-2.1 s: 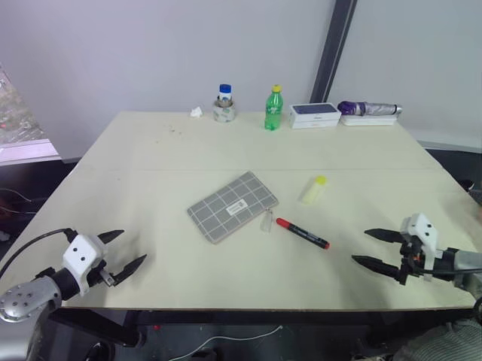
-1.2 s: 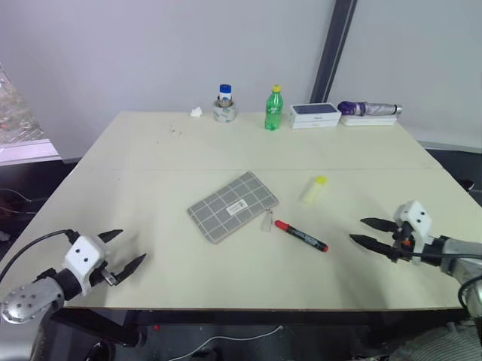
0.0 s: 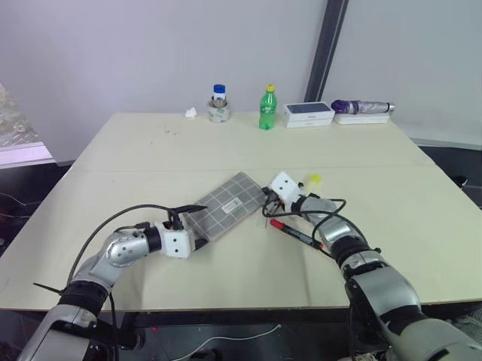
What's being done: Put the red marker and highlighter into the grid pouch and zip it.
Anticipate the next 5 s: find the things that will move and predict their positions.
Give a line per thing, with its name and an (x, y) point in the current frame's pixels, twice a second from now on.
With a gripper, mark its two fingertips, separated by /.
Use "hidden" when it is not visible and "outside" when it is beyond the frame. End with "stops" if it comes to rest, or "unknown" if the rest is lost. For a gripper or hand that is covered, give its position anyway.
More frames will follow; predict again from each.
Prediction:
gray grid pouch: (225, 206) (226, 205) (224, 204) (223, 203) (223, 203) (223, 203) (219, 186) (215, 191) (220, 200) stops
left gripper: (208, 207)/(211, 239) (212, 216)/(212, 232) (214, 222)/(211, 228) (213, 222)/(211, 229) (214, 223)/(211, 230) (214, 224)/(212, 230) (219, 218)/(219, 223) (216, 214)/(215, 220) (209, 214)/(206, 221) stops
right gripper: (261, 189)/(264, 205) (259, 192)/(263, 206) (273, 184)/(264, 200) (276, 184)/(262, 199) (266, 194)/(258, 203) (255, 205)/(254, 208) (225, 208)/(224, 211) (225, 204)/(224, 207) (229, 217)/(228, 220) (228, 217)/(223, 230) (250, 207)/(236, 231)

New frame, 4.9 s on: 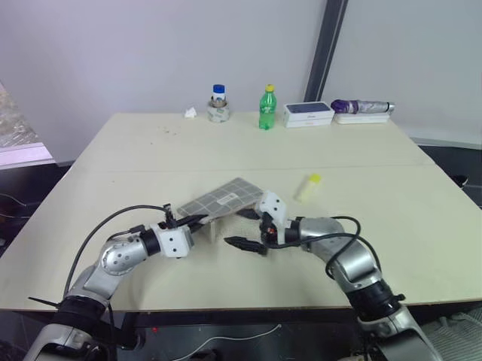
yellow highlighter: (308, 188) (308, 188) hidden hidden (279, 173) (261, 205) (255, 201) (251, 210) (254, 205) (259, 204) (264, 201)
left gripper: (209, 215)/(206, 222) (197, 209)/(197, 215) (200, 205)/(201, 211) (202, 209)/(203, 215) (202, 206)/(203, 212) (196, 202)/(199, 208) (199, 205)/(201, 211) (208, 218)/(208, 224) (204, 213)/(206, 219) (192, 204)/(199, 210) (194, 208)/(201, 214)
right gripper: (236, 213)/(224, 239) (307, 185)/(283, 201) (317, 188)/(293, 190) (312, 191)/(301, 192) (290, 176)/(279, 183) (273, 204)/(266, 216) (266, 199)/(259, 211) (261, 204)/(259, 217) (263, 200)/(262, 213) (270, 199)/(267, 213) (275, 196)/(270, 210)

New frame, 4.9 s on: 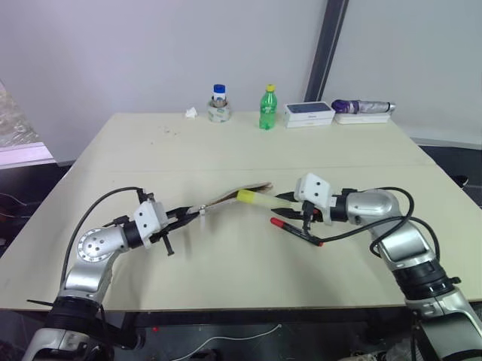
gray grid pouch: (227, 199) (230, 205) (230, 209) (231, 210) (231, 209) (228, 209) (228, 207) (229, 207) (233, 209) (236, 208) (240, 208)
yellow highlighter: (264, 201) (264, 201) (240, 211) (227, 216) (224, 212) hidden hidden hidden hidden hidden hidden
red-capped black marker: (296, 232) (296, 232) (296, 232) (296, 232) (296, 232) (296, 229) (296, 222) (290, 210) (276, 208) (244, 209) (227, 218)
left gripper: (193, 207)/(200, 213) (198, 214)/(203, 221) (201, 217)/(204, 223) (203, 218)/(205, 225) (199, 218)/(202, 225) (194, 220)/(198, 226) (195, 219)/(199, 225) (199, 221)/(202, 227) (207, 225)/(208, 232) (213, 223)/(213, 230) (212, 224)/(213, 230)
right gripper: (275, 196)/(270, 210) (273, 196)/(270, 209) (243, 204)/(241, 218) (236, 201)/(234, 226) (249, 188)/(242, 222) (282, 194)/(271, 220) (302, 215)/(295, 228) (305, 214)/(300, 222) (292, 208)/(288, 217) (248, 204)/(248, 213) (251, 188)/(247, 220)

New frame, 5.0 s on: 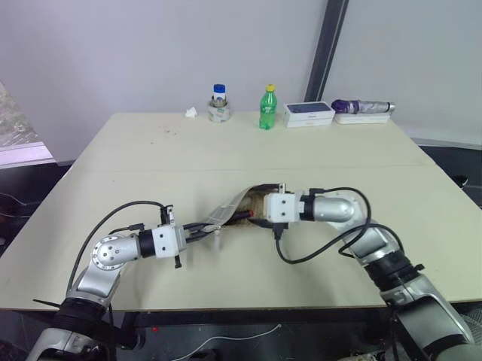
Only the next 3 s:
gray grid pouch: (240, 208) (243, 209) (247, 209) (248, 211) (246, 214) (244, 216) (242, 217)
left gripper: (212, 224)/(213, 230) (222, 223)/(221, 230) (231, 223)/(229, 229) (228, 221)/(228, 231) (210, 217)/(216, 235) (193, 214)/(204, 240) (175, 211)/(191, 239)
right gripper: (251, 188)/(247, 220) (247, 205)/(238, 228) (243, 222)/(229, 237) (248, 228)/(230, 239) (266, 220)/(250, 235) (284, 213)/(269, 230) (297, 216)/(284, 235)

